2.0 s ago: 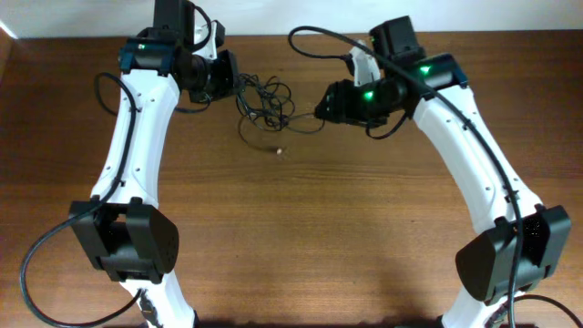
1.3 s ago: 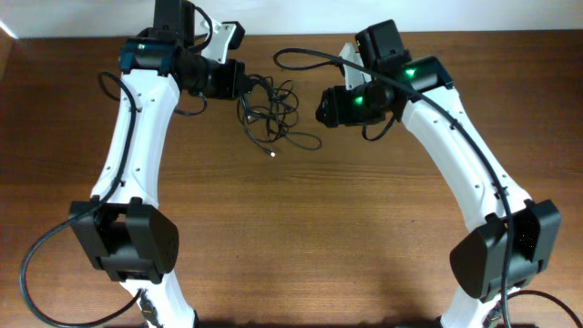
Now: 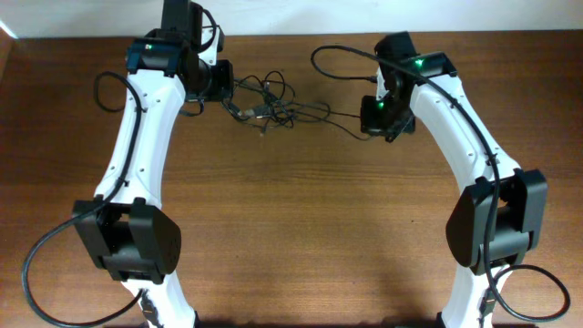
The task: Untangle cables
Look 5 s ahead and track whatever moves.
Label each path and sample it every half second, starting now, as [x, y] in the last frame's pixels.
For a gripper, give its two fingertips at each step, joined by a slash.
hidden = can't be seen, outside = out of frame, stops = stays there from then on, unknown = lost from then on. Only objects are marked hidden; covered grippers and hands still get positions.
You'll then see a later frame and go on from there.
tangled black cable bundle: [276, 106] [275, 118] [275, 123] [289, 106] [292, 97] [306, 106] [320, 116] [321, 126] [313, 136] [317, 141] [311, 137]
robot's left gripper: [221, 89]/[221, 89] [210, 92]/[210, 92] [264, 103]/[264, 103] [260, 80]/[260, 80] [268, 73]/[268, 73] [260, 67]/[260, 67] [250, 78]/[250, 78] [227, 113]/[245, 113] [280, 73]/[291, 81] [322, 100]/[326, 102] [298, 93]/[298, 93]
robot's right gripper: [375, 132]/[375, 132] [438, 133]/[438, 133] [344, 104]/[367, 104] [302, 115]/[325, 110] [295, 95]/[310, 93] [293, 64]/[304, 66] [327, 99]/[328, 99] [359, 103]/[359, 103] [338, 116]/[338, 116] [340, 114]/[340, 114] [322, 96]/[347, 94]

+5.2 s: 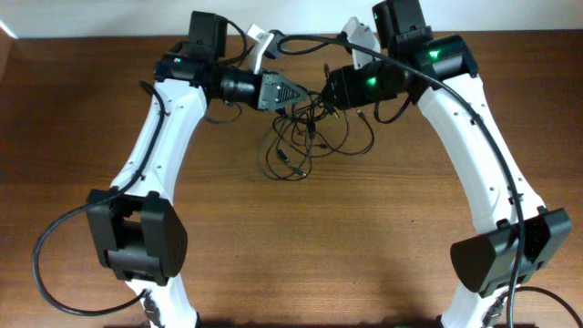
tangled black cable bundle: [308, 135] [294, 128] [294, 123] [290, 122] [274, 125] [275, 123] [296, 121] [298, 118] [299, 117] [296, 117] [291, 120]
robot's left gripper: [303, 94]/[303, 94] [297, 88]/[297, 88] [293, 78]/[293, 78] [292, 79]/[292, 79] [288, 93]/[288, 93] [273, 85]/[273, 85] [293, 81]/[293, 81] [296, 80]/[296, 80] [292, 73]/[292, 73] [288, 75]/[288, 75] [286, 82]/[286, 82]
robot's right gripper: [325, 94]/[342, 90] [314, 105]/[326, 103] [315, 95]/[327, 93] [309, 91]/[310, 91] [314, 110]/[316, 110] [309, 95]/[318, 97] [302, 83]/[309, 84] [301, 84]/[310, 86] [297, 70]/[308, 80] [317, 65]/[325, 71] [311, 89]/[320, 90]

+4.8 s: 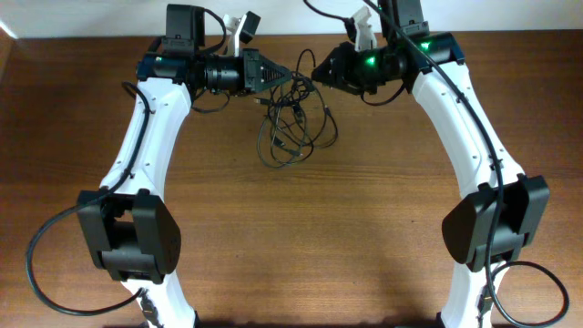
tangled black cable bundle: [293, 117] [289, 127] [287, 137] [283, 136] [278, 134] [282, 133] [300, 137] [310, 141] [310, 145] [310, 148] [329, 160]
robot's left gripper: [288, 75]/[288, 75] [287, 88]/[287, 88] [282, 91]/[282, 91] [270, 97]/[270, 97] [251, 96]/[251, 96] [248, 97]/[248, 97] [240, 98]/[267, 101] [294, 91]/[315, 94] [299, 100]/[316, 105] [311, 98]/[323, 103] [294, 112]/[298, 113]
robot's right gripper: [313, 76]/[321, 80] [297, 97]/[305, 94] [297, 101]/[298, 100] [301, 101]/[301, 101] [302, 111]/[302, 111] [310, 113]/[310, 113] [314, 116]/[314, 116] [316, 121]/[316, 121] [316, 121]/[316, 121] [316, 120]/[316, 120] [341, 131]/[347, 131]

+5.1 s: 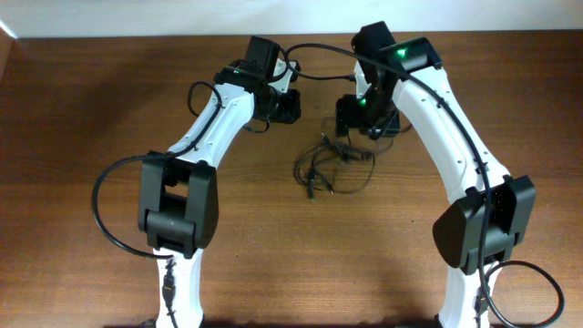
tangled black cable bundle: [334, 163] [341, 163] [344, 163] [342, 150] [337, 122] [335, 101] [331, 101] [331, 108] [375, 158] [386, 158] [392, 158]
robot's left gripper: [292, 113]/[299, 114] [309, 102]/[329, 109] [341, 150]/[358, 160] [343, 178]/[348, 182] [335, 112]/[335, 112] [337, 93]/[337, 93] [330, 73]/[330, 73] [256, 62]/[256, 62] [189, 98]/[205, 97] [276, 90]/[288, 93] [396, 157]/[411, 175]
robot's right gripper: [340, 133]/[368, 135] [426, 102]/[461, 114] [425, 102]/[461, 113] [425, 102]/[461, 113] [394, 94]/[427, 101] [348, 76]/[373, 84] [350, 87]/[357, 90] [369, 112]/[369, 112] [393, 127]/[404, 129] [445, 81]/[474, 96] [475, 83]/[505, 100]

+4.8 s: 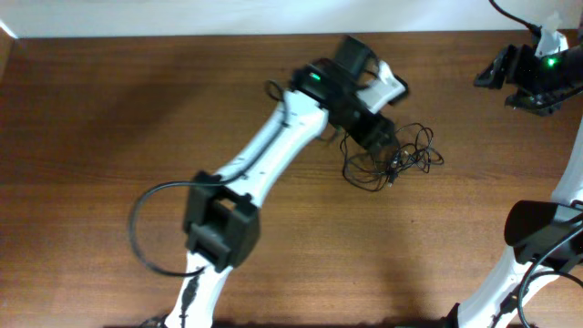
tangled black cable bundle: [392, 158] [392, 158] [318, 92] [311, 99] [305, 106] [325, 126] [358, 151] [358, 151] [351, 146] [323, 118] [306, 93]
robot's left gripper: [376, 123]/[394, 141] [393, 167]/[393, 167] [330, 95]/[330, 95] [319, 99]/[320, 99] [320, 104]/[320, 104] [295, 75]/[297, 75] [242, 76]/[259, 74] [328, 97]/[346, 106] [358, 146]/[358, 146] [317, 90]/[317, 90] [315, 73]/[315, 73]
robot's right gripper: [475, 83]/[505, 100] [475, 83]/[504, 100] [375, 78]/[406, 82] [345, 81]/[375, 85] [326, 89]/[352, 93] [333, 98]/[333, 98] [339, 104]/[339, 104] [431, 86]/[453, 96] [430, 89]/[453, 98] [360, 85]/[382, 88] [329, 86]/[346, 89]

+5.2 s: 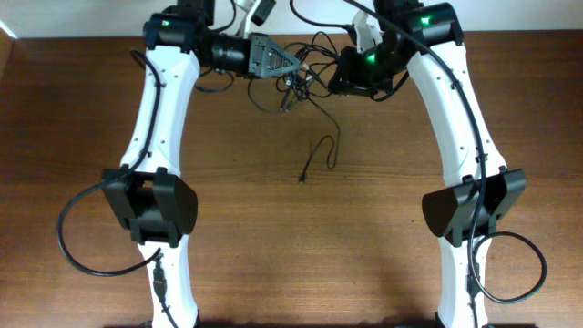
tangled black cable bundle: [304, 87] [292, 97] [280, 107] [282, 145] [291, 177] [291, 177] [292, 175] [296, 172] [300, 151] [306, 125] [313, 127]
robot's left gripper: [298, 64]/[298, 64] [266, 61]/[266, 61] [271, 94]/[271, 94] [275, 108]/[279, 109] [261, 113]/[278, 115] [254, 149]/[278, 150] [279, 158]/[291, 165] [285, 177]/[285, 177] [296, 138]/[296, 138] [294, 109]/[294, 109] [297, 99]/[297, 99]
robot's right gripper: [331, 88]/[339, 89] [341, 97]/[351, 98] [325, 101]/[340, 101] [349, 115]/[368, 114] [347, 113]/[371, 113] [347, 113]/[374, 112] [347, 113]/[375, 112] [346, 111]/[375, 110] [338, 102]/[366, 104] [327, 108]/[353, 114] [325, 99]/[346, 105]

